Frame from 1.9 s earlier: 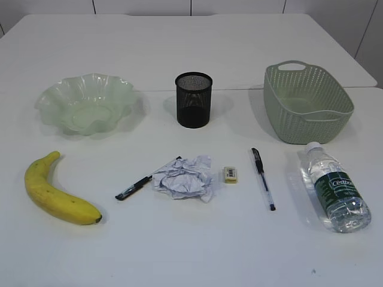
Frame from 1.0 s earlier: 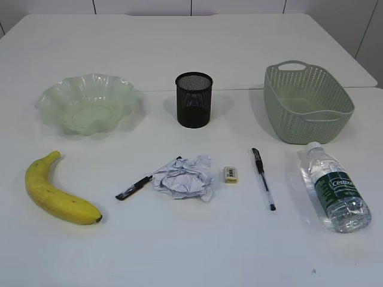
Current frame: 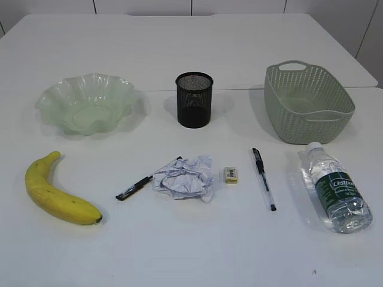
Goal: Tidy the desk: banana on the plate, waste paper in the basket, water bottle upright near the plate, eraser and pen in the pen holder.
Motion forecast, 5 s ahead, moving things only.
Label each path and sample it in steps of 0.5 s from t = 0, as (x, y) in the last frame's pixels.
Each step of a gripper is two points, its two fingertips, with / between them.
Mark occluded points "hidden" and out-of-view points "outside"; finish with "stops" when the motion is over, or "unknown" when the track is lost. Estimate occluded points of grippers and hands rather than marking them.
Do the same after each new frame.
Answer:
robot's left gripper: outside outside outside outside outside outside/(27, 136) (16, 167)/(46, 155) (14, 178)/(42, 162) (19, 190)/(48, 176) (28, 195)/(56, 182) (34, 194)/(52, 186)

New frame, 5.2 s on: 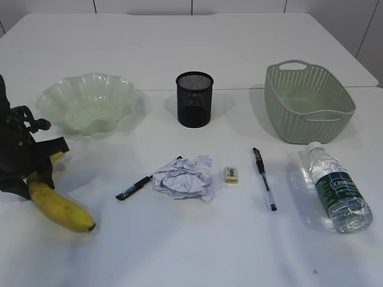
yellow banana: (54, 200) (48, 191) (50, 138) (65, 95) (77, 82) (78, 88) (78, 92) (79, 98) (80, 103) stops
robot's left gripper: (34, 194)/(51, 187) (28, 188)/(45, 180) (28, 131)/(44, 123) (52, 75)/(66, 68) (64, 72)/(75, 65) (61, 89)/(72, 82) (62, 94)/(74, 86) (61, 94)/(74, 85) (61, 95)/(76, 85) (61, 98)/(79, 90) (64, 87)/(84, 83)

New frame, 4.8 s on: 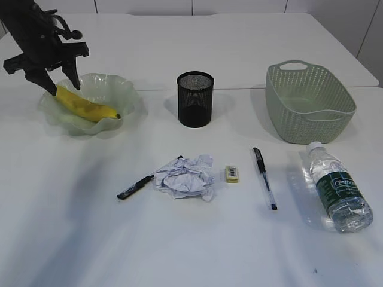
robot's left gripper: (60, 91)/(80, 86) (66, 76)/(86, 73) (46, 37)/(67, 34) outside/(23, 57) outside outside outside outside outside outside outside
robot's right gripper: outside outside outside outside outside outside (354, 123)/outside (263, 111)/(286, 101) (213, 144)/(230, 131) (189, 171)/(207, 155) (183, 169)/(202, 151)

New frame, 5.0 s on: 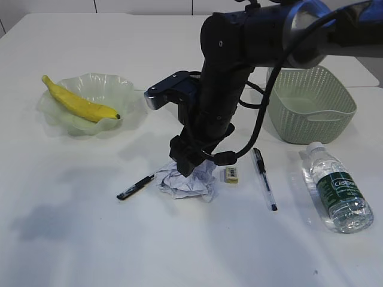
crumpled white paper: (186, 179) (186, 179) (186, 179) (186, 180) (188, 182) (199, 171) (237, 136) (285, 113) (312, 93) (312, 75) (303, 85)
robot's right gripper: (184, 170)/(203, 151) (195, 165)/(212, 141) (188, 163)/(206, 141) (188, 181)/(205, 159) (198, 180)/(203, 174) (205, 167)/(205, 167) (232, 127)/(232, 127) (299, 109)/(299, 109) (332, 100)/(332, 100) (329, 61)/(329, 61) (313, 88)/(313, 87)

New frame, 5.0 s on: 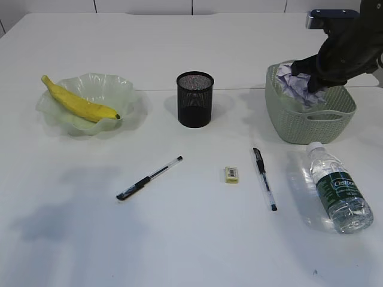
crumpled white paper: (302, 85) (312, 111) stops
robot's right gripper: (312, 88)/(314, 88) (309, 86)/(326, 85) (330, 81)/(348, 79) (350, 107)/(370, 104) (351, 147)/(374, 145) (326, 154)/(356, 153) (311, 154)/(343, 154) (310, 166)/(342, 166) (309, 174)/(341, 173) (310, 173)/(337, 172) (312, 173)/(336, 172)

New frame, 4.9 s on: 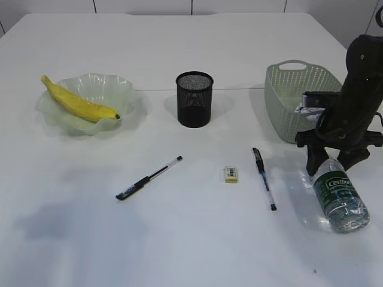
clear water bottle with green label: (336, 188) (348, 175) (363, 163) (359, 161) (305, 126) (247, 84) (224, 61) stops
robot's left gripper: outside outside outside outside outside outside outside outside outside/(1, 68) (46, 85)/(70, 87) (34, 89)/(58, 91)
robot's right gripper: (312, 173)/(335, 173) (321, 159)/(346, 159) (338, 138)/(364, 137) (330, 137)/(356, 132) (275, 103)/(294, 100) (228, 58)/(241, 56) (216, 21)/(224, 22) stops

